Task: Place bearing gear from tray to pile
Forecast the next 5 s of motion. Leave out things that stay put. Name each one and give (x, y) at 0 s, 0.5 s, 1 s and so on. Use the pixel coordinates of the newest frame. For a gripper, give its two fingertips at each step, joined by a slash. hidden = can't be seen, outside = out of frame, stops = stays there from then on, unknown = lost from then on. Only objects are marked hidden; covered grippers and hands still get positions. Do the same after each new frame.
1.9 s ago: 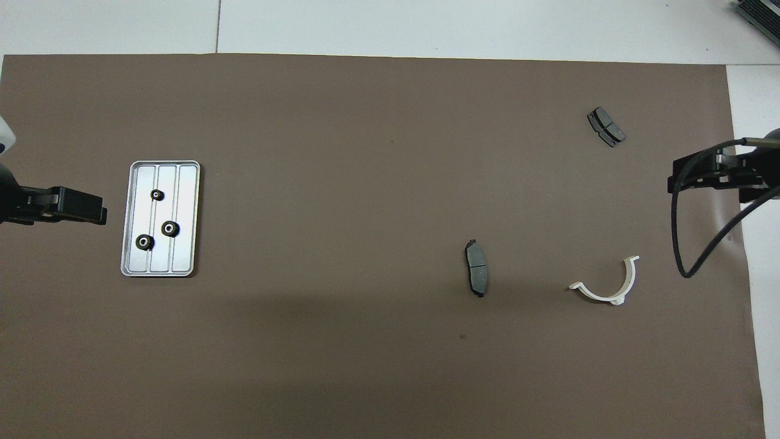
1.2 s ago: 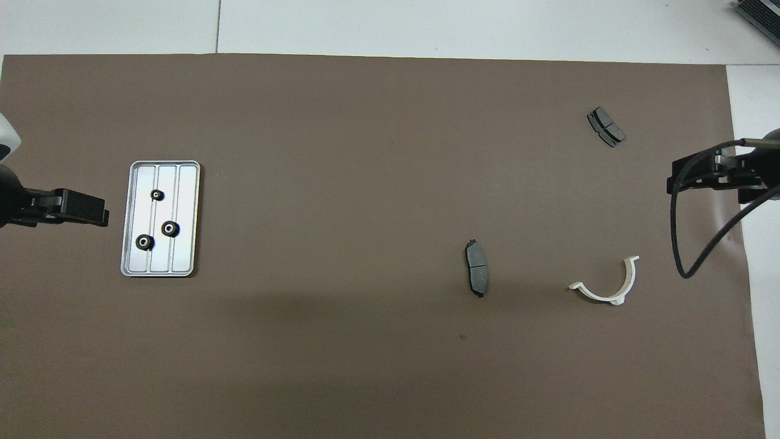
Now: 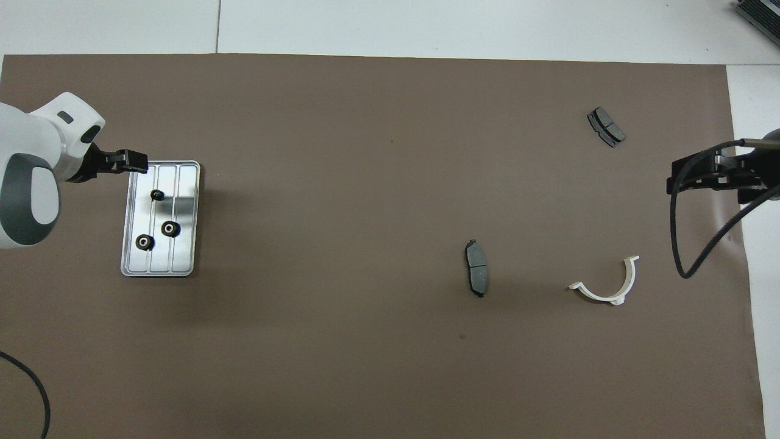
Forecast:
small black bearing gear: (157, 195) (157, 195) (157, 195) (157, 195) (158, 194) (152, 174) (279, 172) (373, 184) (386, 198) stops
robot's left gripper: (141, 166)/(93, 171) (170, 181)/(135, 188) (169, 184)/(143, 189) (171, 189)/(145, 194) (166, 190)/(155, 192) (154, 180)/(142, 182) (271, 179)/(260, 184) (379, 190)/(371, 195) (389, 190)/(370, 203) (296, 154)/(262, 186) (188, 170)/(152, 201)
robot's right gripper: (740, 195)/(672, 186) (739, 196)/(671, 187) (738, 196)/(671, 187) (738, 196)/(671, 188) (738, 196)/(671, 188) (738, 196)/(671, 188) (732, 197)/(664, 189) (714, 197)/(647, 192) (707, 201)/(640, 197) (676, 196)/(613, 194) (558, 179)/(502, 179)

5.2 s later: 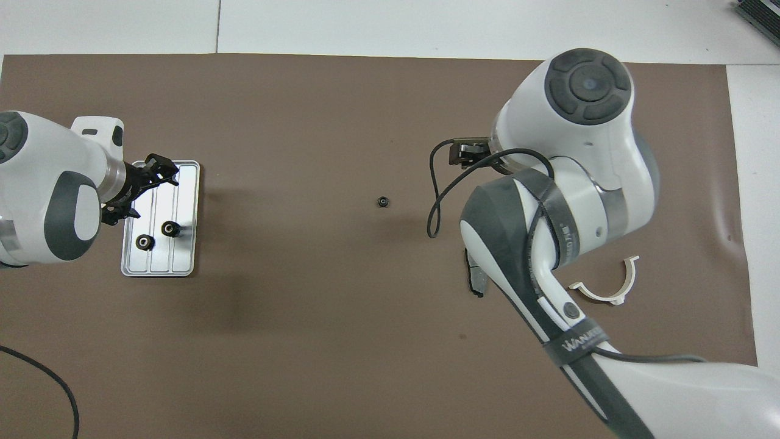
black bearing gear: (171, 228) (171, 228) (171, 228) (171, 228) (162, 214) (162, 191) (204, 187) (259, 185) (351, 184) (405, 193) (395, 197)
robot's left gripper: (171, 182)/(135, 212) (176, 214)/(152, 234) (178, 212)/(156, 232) (179, 218)/(159, 235) (171, 213)/(159, 224) (163, 182)/(147, 193) (219, 184)/(202, 195) (264, 174)/(247, 185) (363, 183)/(350, 193) (407, 188)/(394, 197) (405, 178)/(378, 202)
robot's right gripper: (514, 165)/(461, 162) (422, 182)/(376, 178) (402, 186)/(360, 184) (405, 198)/(370, 196) (394, 201)/(374, 200) (390, 203)/(378, 203) (390, 203)/(379, 202) (438, 174)/(428, 174) (538, 147)/(526, 146) (597, 156)/(586, 155) (614, 161)/(573, 155)

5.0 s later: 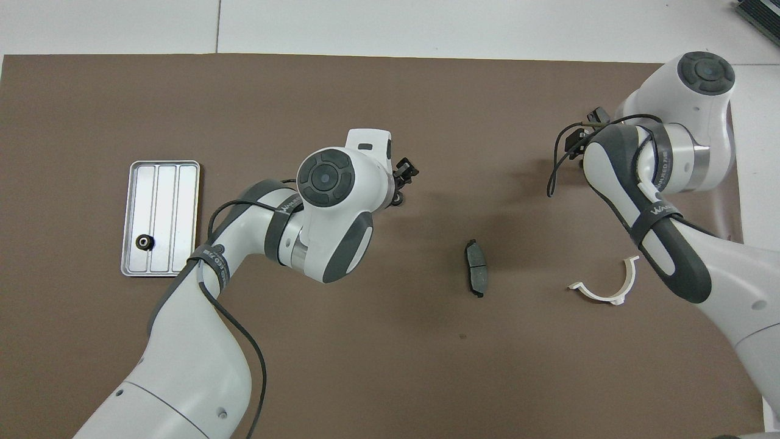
black bearing gear: (145, 241) (145, 241) (145, 241) (145, 241) (145, 241) (143, 236) (130, 209) (166, 189) (283, 185) (373, 190) hidden
robot's left gripper: (404, 177)/(376, 202) (285, 149)/(255, 186) (177, 176)/(141, 209) (151, 203)/(117, 233) (155, 216)/(126, 248) (155, 226)/(136, 247) (139, 216)/(126, 228) (148, 176)/(132, 188) (310, 180)/(295, 191) (393, 186)/(381, 196) (395, 176)/(375, 193)
robot's right gripper: (613, 160)/(572, 154) (521, 148)/(478, 144) (439, 179)/(399, 177) (419, 190)/(384, 190) (408, 198)/(390, 198) (413, 193)/(398, 193) (496, 152)/(480, 151) (562, 142)/(547, 143) (564, 139)/(536, 141) (526, 137)/(490, 138) (513, 143)/(477, 144)

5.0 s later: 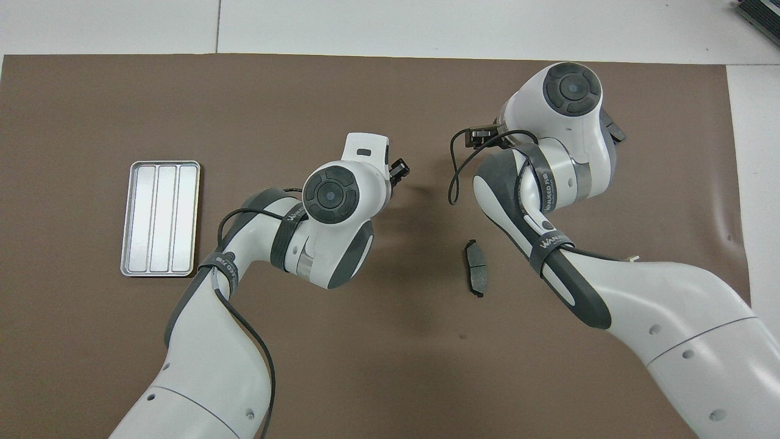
black bearing gear: hidden (383, 191) (383, 191) hidden hidden hidden hidden hidden hidden (550, 191) (550, 191)
robot's left gripper: (395, 176)/(374, 194) (341, 151)/(301, 178) (228, 157)/(177, 169) (115, 169)/(62, 171) (75, 181)/(15, 173) (116, 179)/(49, 171) (111, 184)/(44, 180) (96, 184)/(28, 182) (98, 193)/(32, 192) (58, 224)/outside (55, 226)/outside
robot's right gripper: (512, 143)/(477, 144) (494, 148)/(459, 149) (417, 173)/(381, 176) (404, 179)/(371, 183) (397, 190)/(369, 192) (390, 191)/(375, 193) (415, 177)/(399, 177) (519, 150)/(503, 151) (567, 173)/(550, 173) (582, 179)/(545, 180) (628, 153)/(575, 153)

